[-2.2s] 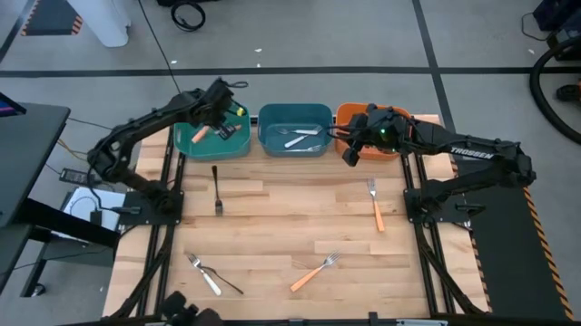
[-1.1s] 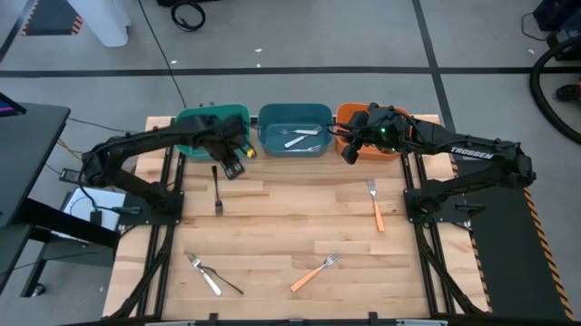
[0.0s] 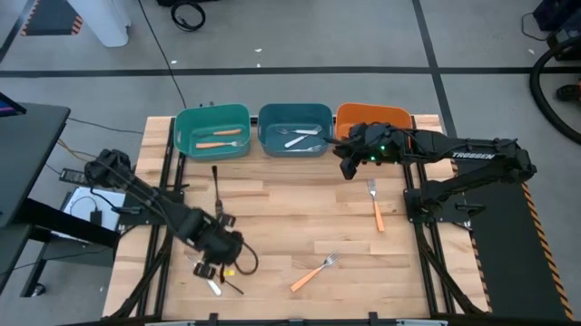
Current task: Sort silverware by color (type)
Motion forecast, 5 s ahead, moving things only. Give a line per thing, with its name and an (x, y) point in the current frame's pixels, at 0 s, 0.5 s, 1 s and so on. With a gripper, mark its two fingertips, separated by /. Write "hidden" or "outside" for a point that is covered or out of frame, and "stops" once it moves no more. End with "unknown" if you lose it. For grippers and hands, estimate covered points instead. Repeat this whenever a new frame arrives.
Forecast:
black fork: (221, 279) hidden hidden hidden hidden (258, 233) (290, 162) (306, 129) (310, 130) (314, 131) (318, 132)
robot's left gripper: (227, 247)/(224, 257) (229, 266)/(225, 276) (228, 272)/(224, 281) (227, 271)/(224, 278) (228, 271)/(227, 271) (247, 241)/(247, 241) (293, 171)/(293, 171) (307, 132)/(307, 132) (309, 134)/(309, 134) (309, 135)/(310, 136) (295, 124)/(298, 129)
robot's right gripper: (333, 152)/(336, 148) (331, 162)/(334, 158) (332, 165)/(334, 161) (332, 165)/(335, 161) (333, 163)/(335, 160) (336, 153)/(338, 149) (341, 151)/(341, 145) (316, 141)/(317, 135) (309, 126)/(312, 119) (309, 124)/(310, 123) (330, 124)/(331, 124)

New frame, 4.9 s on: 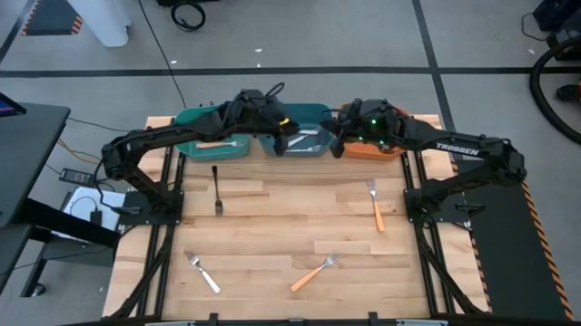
black fork: (318, 132) hidden (370, 133) (363, 140) (362, 143) stops
robot's left gripper: (299, 126)/(301, 131) (281, 133)/(283, 138) (278, 131)/(281, 136) (256, 151)/(258, 155) (247, 154)/(250, 158) (237, 171)/(241, 175) (228, 199)/(232, 204) (203, 241)/(209, 244) (188, 262)/(194, 266) (207, 264)/(208, 271) (201, 265)/(200, 272)
robot's right gripper: (322, 123)/(322, 123) (345, 123)/(346, 123) (354, 109)/(355, 109) (369, 132)/(370, 131) (368, 131)/(368, 129) (368, 131)/(371, 126) (368, 131)/(372, 127) (366, 138)/(370, 134) (357, 155)/(360, 151) (350, 176)/(354, 172) (350, 190)/(353, 186)

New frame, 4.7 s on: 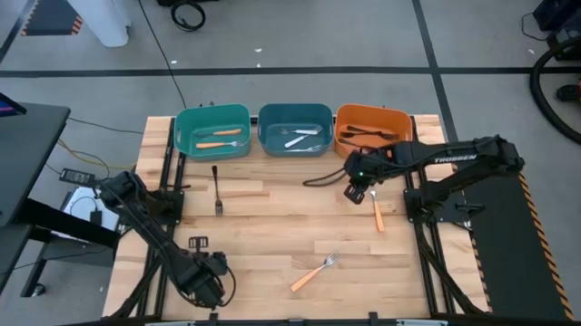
white-handled fork: hidden hidden hidden hidden hidden hidden (237, 267) hidden (281, 120) (293, 131) (307, 139)
robot's left gripper: (202, 264)/(202, 271) (207, 270)/(205, 277) (208, 271)/(204, 277) (209, 274)/(205, 280) (208, 275)/(207, 278) (216, 279)/(215, 283) (253, 260)/(254, 263) (295, 173)/(297, 175) (283, 114)/(285, 116) (284, 120)/(288, 125) (280, 111)/(285, 118)
robot's right gripper: (350, 183)/(353, 178) (350, 192)/(353, 187) (350, 191)/(353, 186) (350, 191)/(353, 186) (350, 191)/(353, 186) (350, 190)/(353, 185) (347, 190)/(350, 185) (335, 167)/(338, 163) (325, 135)/(328, 130) (326, 122)/(329, 116) (332, 130)/(337, 127)

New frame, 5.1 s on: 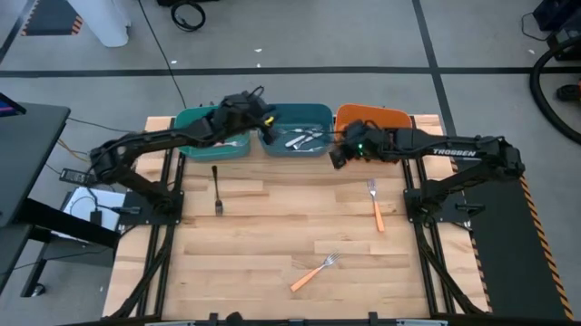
orange-handled fork: (376, 206) (376, 206) (376, 206) (377, 205) (378, 205) (378, 205) (375, 205) (374, 205) (374, 205) (365, 200) (346, 191)
robot's left gripper: (277, 108)/(282, 114) (260, 100)/(265, 107) (258, 117)/(263, 124) (260, 119)/(264, 127) (260, 119)/(264, 126) (261, 116)/(265, 124) (260, 115)/(265, 122) (260, 115)/(265, 122) (260, 115)/(265, 122) (257, 111)/(262, 118) (259, 111)/(265, 113)
robot's right gripper: (336, 146)/(341, 143) (364, 198)/(369, 197) (370, 208)/(376, 207) (372, 208)/(378, 208) (374, 209)/(379, 208) (376, 207)/(382, 206) (374, 207)/(379, 206) (372, 206)/(377, 205) (372, 206)/(378, 205) (372, 206)/(374, 206) (333, 178)/(334, 177)

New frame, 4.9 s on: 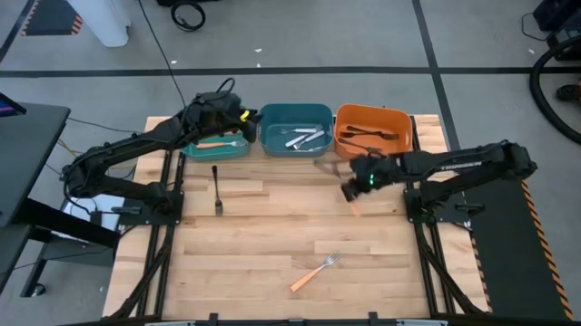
orange-handled fork: (346, 191) hidden hidden hidden hidden hidden hidden hidden (227, 145) stops
robot's left gripper: (257, 111)/(263, 115) (274, 112)/(279, 113) (284, 120)/(288, 121) (286, 120)/(291, 121) (292, 123)/(292, 123) (275, 119)/(275, 119) (221, 116)/(221, 116) (219, 123)/(222, 128) (216, 135)/(221, 139) (216, 177)/(222, 178) (216, 191)/(223, 191)
robot's right gripper: (343, 191)/(345, 190) (315, 127)/(316, 126) (293, 128)/(294, 127) (287, 134)/(288, 133) (286, 139)/(288, 138) (284, 144)/(289, 139) (285, 146)/(289, 141) (285, 146)/(289, 142) (286, 146)/(290, 141) (291, 145)/(295, 139) (296, 145)/(300, 139)

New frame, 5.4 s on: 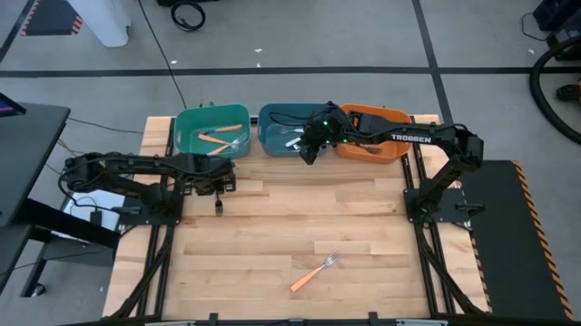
black fork: (217, 190) (224, 190) (230, 189) (248, 168) (282, 116) (290, 123) (293, 123) (294, 120) hidden (369, 131) (369, 131)
robot's left gripper: (215, 192)/(221, 192) (214, 196)/(221, 195) (219, 197)/(220, 197) (253, 172)/(253, 172) (279, 129)/(280, 130) (285, 136)/(286, 137) (286, 135)/(287, 135) (285, 131)/(288, 134) (285, 131)/(288, 135) (285, 131)/(288, 135) (286, 137)/(290, 142)
robot's right gripper: (297, 144)/(300, 139) (297, 144)/(300, 139) (300, 144)/(303, 139) (303, 140)/(306, 135) (288, 136)/(291, 131) (286, 118)/(291, 115) (289, 114)/(290, 113) (298, 109)/(298, 109) (355, 108)/(355, 108) (368, 119)/(368, 118) (368, 119)/(371, 113)

